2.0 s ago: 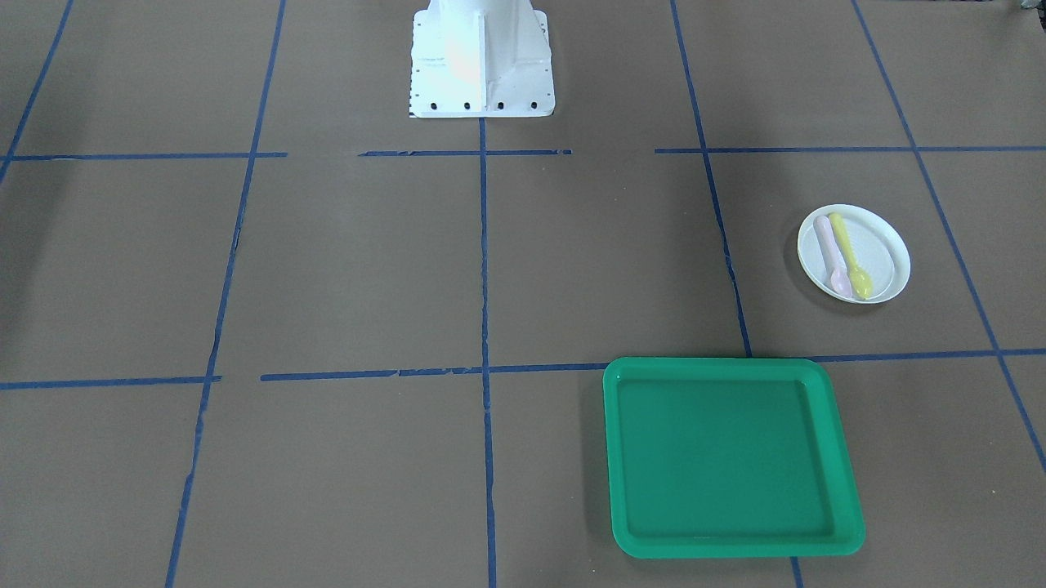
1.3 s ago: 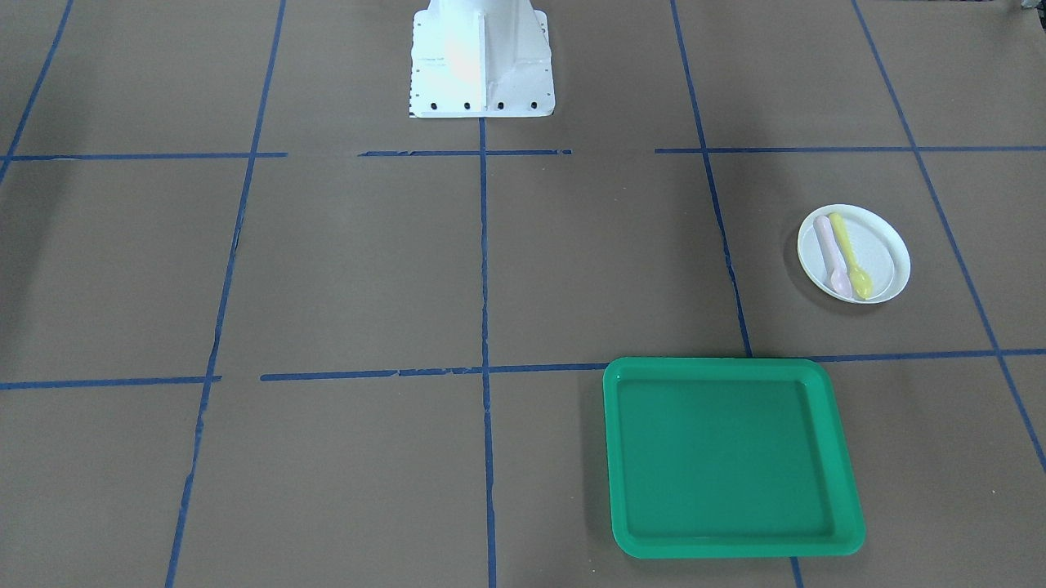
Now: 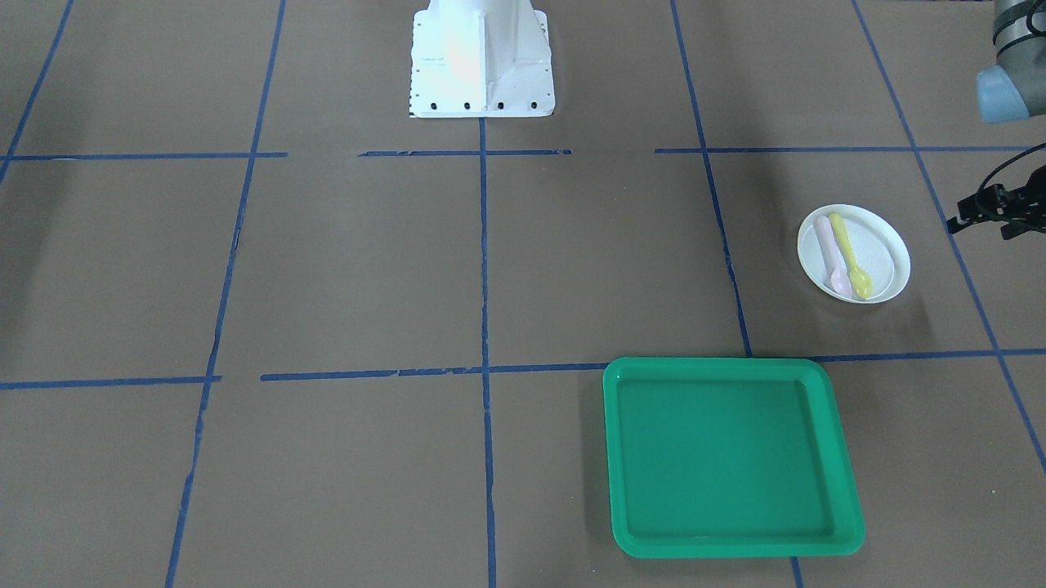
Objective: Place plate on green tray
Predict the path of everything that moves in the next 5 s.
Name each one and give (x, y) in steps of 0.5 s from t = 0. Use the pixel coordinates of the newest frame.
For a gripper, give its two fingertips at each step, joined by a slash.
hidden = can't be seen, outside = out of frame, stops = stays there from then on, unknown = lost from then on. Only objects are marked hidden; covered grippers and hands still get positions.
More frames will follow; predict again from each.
white plate with pink and yellow utensils: (853, 255) (853, 255) (853, 255) (853, 255) (853, 255) (854, 255) (855, 255) (850, 254) (843, 254) (839, 262) (840, 287)
robot's left gripper: (1003, 233)/(953, 227) (967, 238)/(920, 237) (941, 234)/(897, 235) (930, 237)/(886, 238) (927, 247)/(883, 247) (923, 251)/(879, 251) (903, 253)/(884, 252) (894, 252)/(891, 252) (890, 248)/(887, 248) (877, 245)/(875, 245) (873, 241)/(872, 240)

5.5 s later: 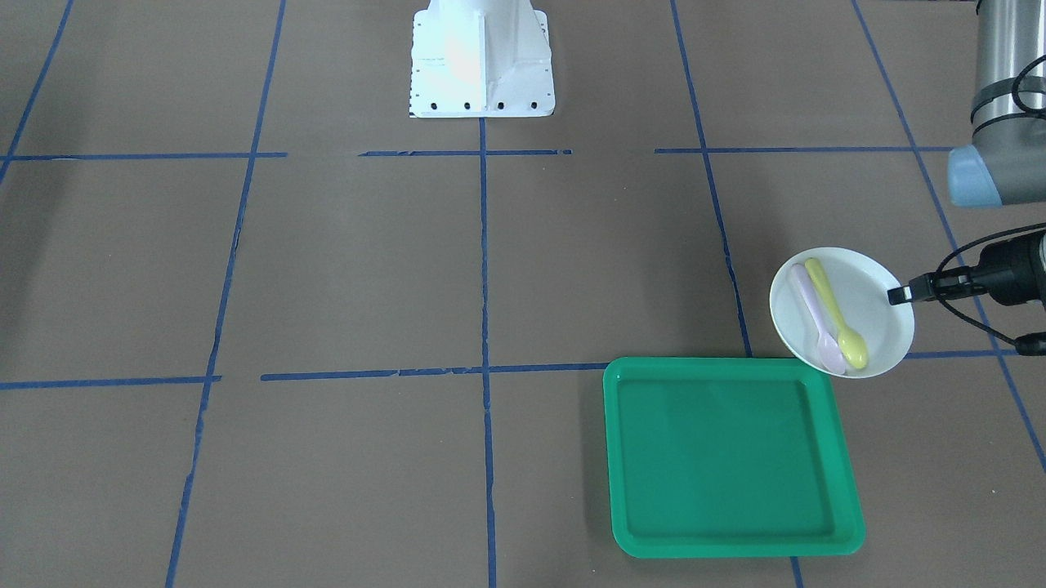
white plate with pink and yellow utensils: (842, 312) (827, 377) (811, 418) (793, 442) (772, 454) (750, 458) (737, 443) (733, 436) stops
robot's left gripper: (891, 298)/(890, 298) (885, 361)/(883, 361) (843, 390)/(842, 391) (836, 416)/(835, 416) (828, 431)/(827, 431) (802, 432)/(800, 433) (781, 416)/(780, 416) (797, 401)/(777, 406) (864, 382)/(822, 388) (936, 339)/(896, 334) (1008, 295)/(966, 287)

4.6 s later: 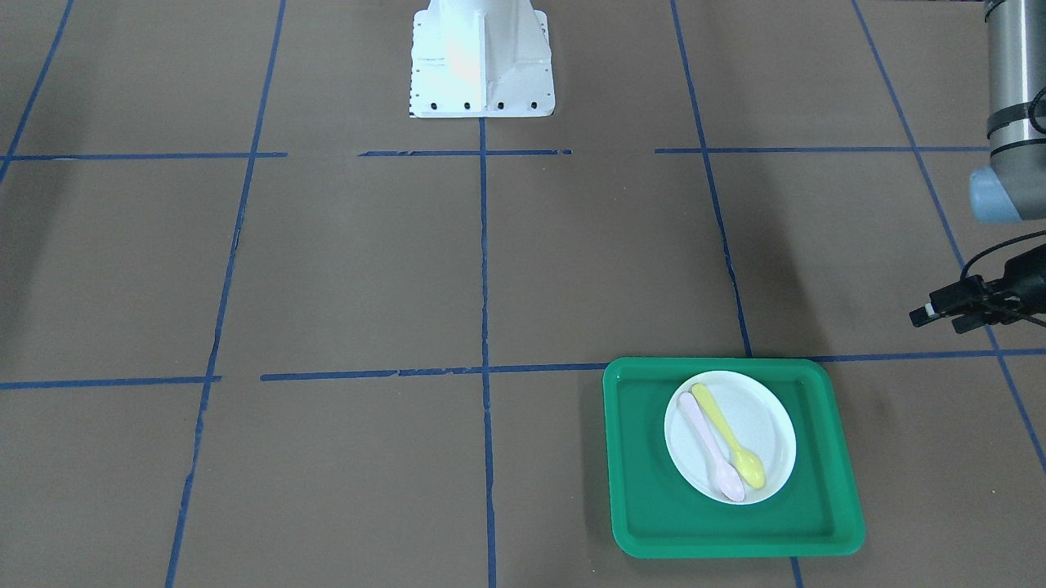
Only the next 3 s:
robot's left gripper: (953, 328)/(913, 322) (1024, 293)/(982, 285) outside outside outside stops

